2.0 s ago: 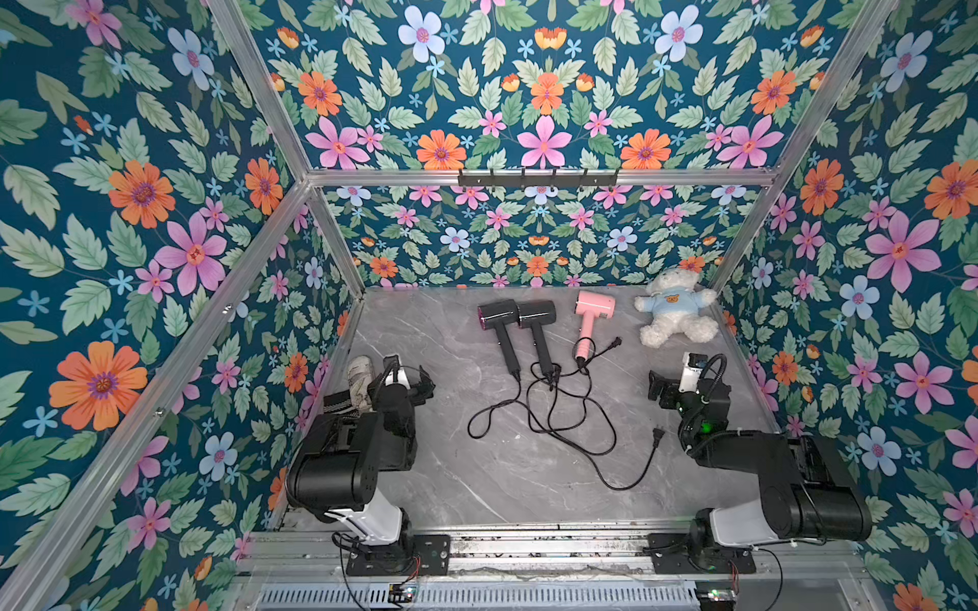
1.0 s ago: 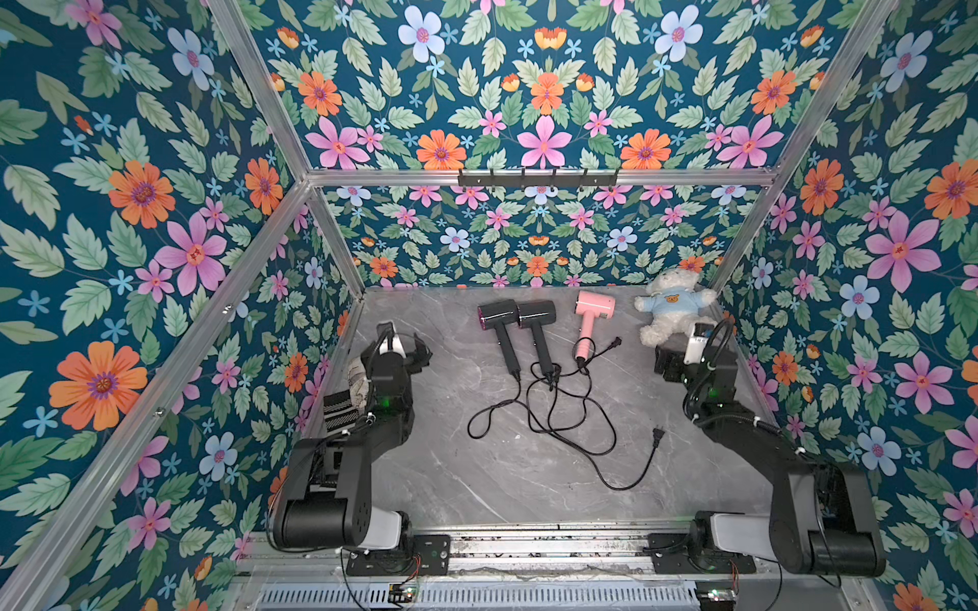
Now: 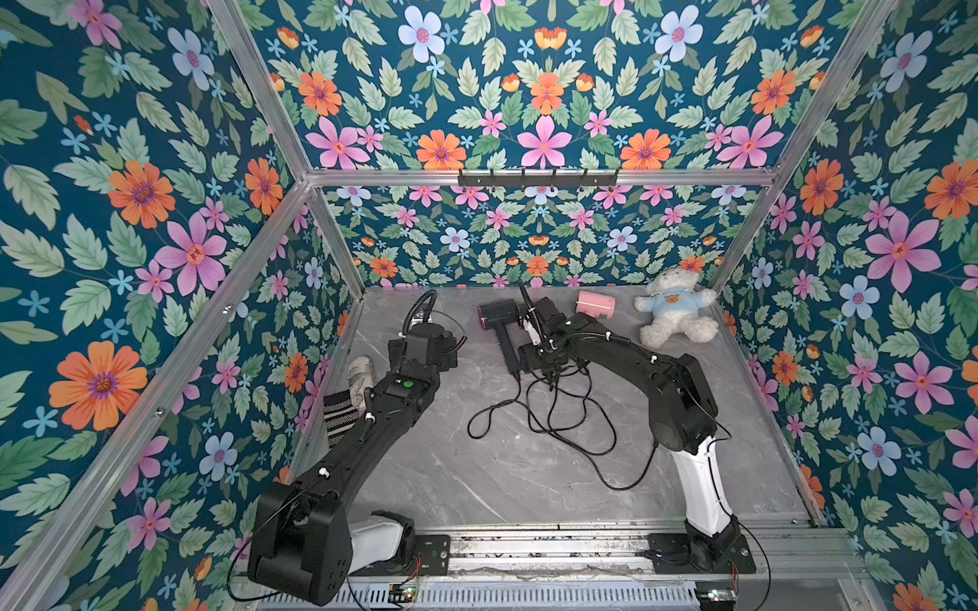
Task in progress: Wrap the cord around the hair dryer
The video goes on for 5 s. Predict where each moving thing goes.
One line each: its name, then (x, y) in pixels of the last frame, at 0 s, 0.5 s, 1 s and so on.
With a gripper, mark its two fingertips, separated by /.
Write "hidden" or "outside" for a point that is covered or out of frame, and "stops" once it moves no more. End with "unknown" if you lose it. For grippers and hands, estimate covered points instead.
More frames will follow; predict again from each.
dark grey hair dryer with long cord: (501, 327) (501, 328) (501, 333) (496, 345) (489, 360) (482, 375) (478, 379) (477, 379) (476, 382) (447, 354) (420, 335)
robot's left gripper: (403, 342)/(444, 340) (411, 349)/(450, 346) (416, 343)/(453, 341) (432, 354)/(470, 359) (455, 346)/(489, 351) (458, 352)/(490, 358) (461, 358)/(491, 364) (465, 357)/(486, 361) (460, 361)/(482, 366) (416, 327)/(443, 330) (382, 308)/(415, 309)
robot's right gripper: (523, 366)/(545, 360) (503, 371)/(524, 365) (516, 374)/(525, 371) (533, 400)/(540, 393) (530, 406)/(535, 397) (528, 406)/(533, 396) (525, 407)/(529, 397) (524, 405)/(529, 394) (514, 403)/(530, 376) (556, 382)/(577, 363) (557, 390)/(570, 388)

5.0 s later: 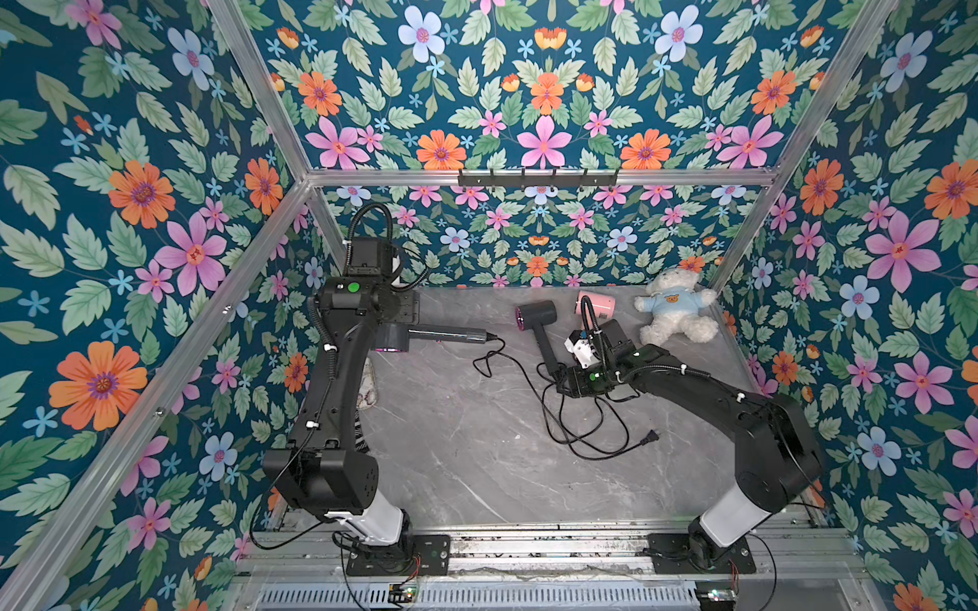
dark grey hair dryer with long cord: (420, 335) (420, 342) (420, 347) (422, 347) (422, 345) (421, 346) (414, 350) (408, 350) (412, 352) (427, 352) (464, 355)
robot's left gripper: (382, 308)/(415, 309) (381, 318)/(414, 319) (382, 321)/(415, 322) (384, 321)/(417, 322) (386, 319)/(418, 320) (384, 317)/(417, 319) (370, 325)/(404, 327) (363, 325)/(397, 328) (372, 328)/(405, 331) (379, 326)/(411, 328) (411, 323)/(438, 318)
robot's right gripper: (557, 390)/(570, 388) (542, 395)/(553, 397) (540, 384)/(545, 385) (549, 390)/(559, 391) (537, 387)/(552, 391) (544, 378)/(554, 379) (608, 381)/(609, 381) (583, 410)/(598, 405) (543, 407)/(560, 400) (551, 405)/(552, 404) (550, 418)/(551, 417)

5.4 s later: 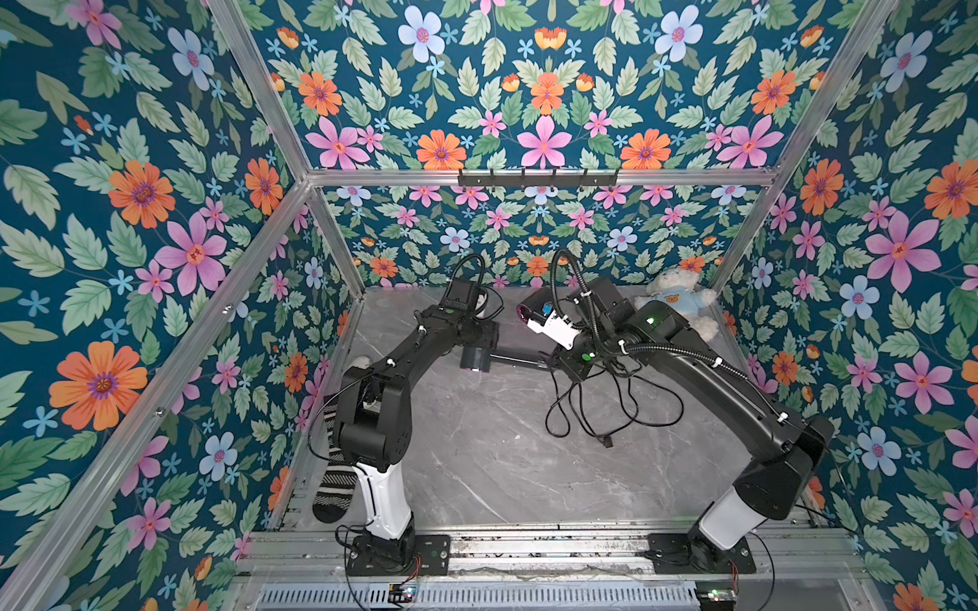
dark grey hair dryer with long cord: (497, 357) (490, 385) (482, 390) (491, 375) (487, 349) (464, 335) (458, 344) (471, 362) (486, 380) (490, 373) (494, 365)
robot's left gripper: (469, 334)/(495, 337) (456, 361)/(481, 365) (461, 369)/(485, 374) (482, 354)/(504, 359) (477, 331)/(493, 329) (436, 334)/(453, 320) (408, 347)/(433, 335) (412, 348)/(438, 340) (442, 351)/(469, 355) (474, 362)/(499, 373) (466, 343)/(484, 345)
robot's right gripper: (549, 364)/(550, 363) (579, 275)/(580, 274) (611, 249)/(613, 249) (613, 301)/(614, 301) (616, 343)/(617, 343) (609, 385)/(610, 384) (585, 377)/(586, 376) (566, 351)/(567, 350) (563, 320)/(564, 319) (579, 308)/(580, 307) (587, 344)/(588, 343)

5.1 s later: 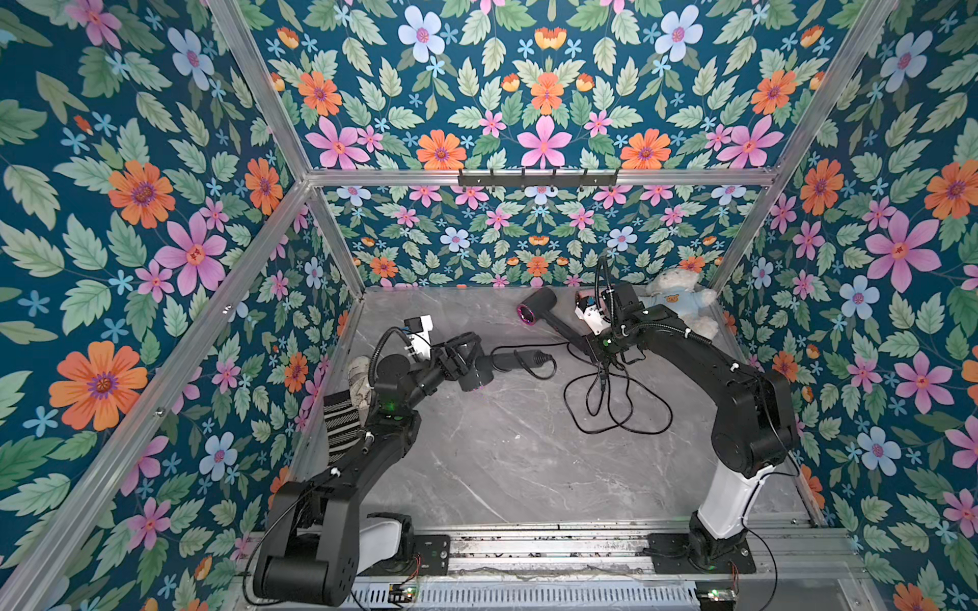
dark grey hair dryer with long cord: (495, 364) (472, 347) (458, 350) (474, 362) (492, 375) (500, 379) (508, 390) (519, 406) (532, 397) (525, 366) (517, 363)
robot's left gripper: (462, 338)/(477, 337) (437, 348)/(451, 334) (416, 357)/(436, 339) (427, 352)/(455, 346) (456, 356)/(483, 359) (465, 358)/(491, 359) (474, 360)/(499, 366) (501, 369)/(524, 386) (513, 357)/(535, 374) (490, 338)/(514, 333) (458, 356)/(481, 341)
robot's right gripper: (586, 351)/(587, 351) (587, 379)/(588, 379) (573, 389)/(574, 388) (553, 362)/(554, 361) (539, 329)/(540, 328) (540, 323)/(541, 323) (559, 322)/(560, 322) (566, 323)/(567, 322) (580, 354)/(581, 353) (572, 370)/(573, 370) (549, 375)/(550, 375)

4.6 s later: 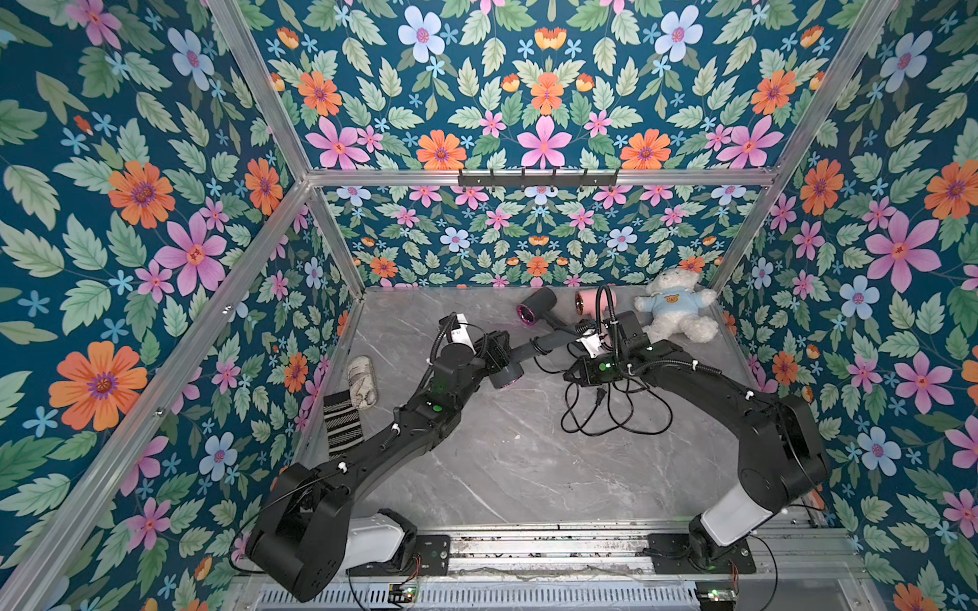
dark grey hair dryer with long cord: (520, 356) (516, 365) (513, 374) (507, 381) (498, 388) (493, 396) (507, 404) (508, 411) (501, 415) (491, 394) (481, 382)
robot's left gripper: (484, 342)/(506, 333) (454, 359)/(479, 345) (463, 351)/(492, 349) (479, 356)/(506, 367) (491, 369)/(514, 387) (464, 353)/(489, 368) (491, 363)/(514, 381) (501, 367)/(520, 388) (494, 371)/(513, 390) (477, 352)/(498, 361) (463, 354)/(485, 357)
robot's right gripper: (565, 377)/(566, 376) (543, 374)/(544, 374) (536, 359)/(537, 358) (540, 354)/(541, 354) (544, 381)/(544, 380) (546, 386)/(547, 385) (551, 369)/(551, 368) (552, 385)/(552, 385) (559, 365)/(566, 355) (592, 357)/(603, 351) (587, 387)/(594, 379)

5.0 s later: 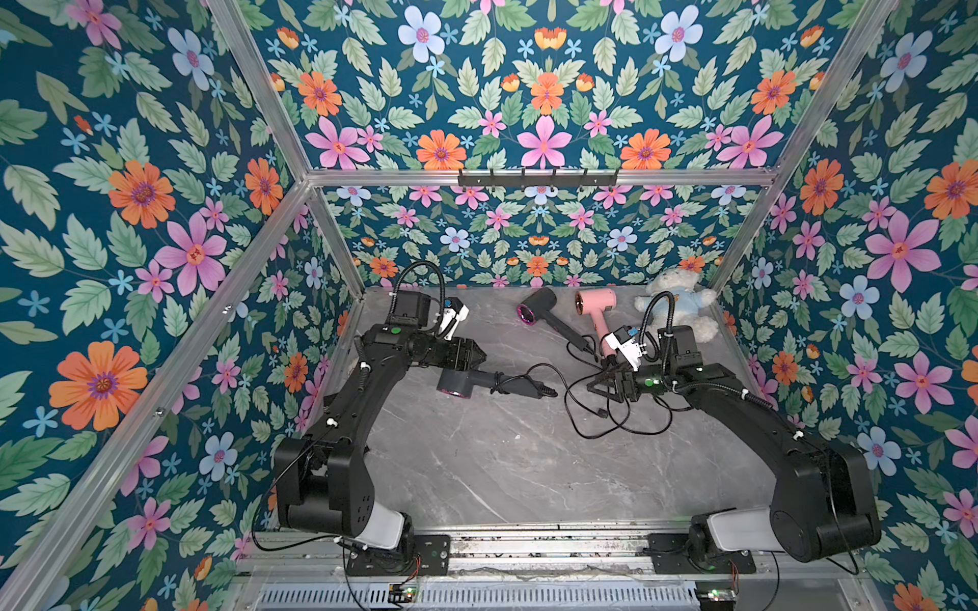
dark grey hair dryer with long cord: (481, 382) (481, 378) (481, 375) (483, 369) (488, 360) (488, 352) (466, 345) (467, 353) (487, 371) (509, 406) (503, 400)
robot's left gripper: (463, 354)/(485, 357) (464, 352)/(486, 354) (461, 352)/(483, 352) (461, 352)/(483, 352) (469, 355)/(489, 352) (471, 339)/(484, 328) (433, 357)/(448, 337) (410, 350)/(438, 338) (437, 347)/(465, 350) (497, 367)/(517, 380) (488, 352)/(505, 360)
robot's right gripper: (587, 387)/(594, 380) (577, 406)/(583, 399) (589, 404)/(599, 393) (583, 408)/(593, 400) (583, 396)/(584, 396) (561, 399)/(562, 399) (537, 419)/(538, 419) (524, 400)/(525, 399) (534, 345)/(535, 344) (547, 347)/(547, 346) (547, 361)/(548, 361)

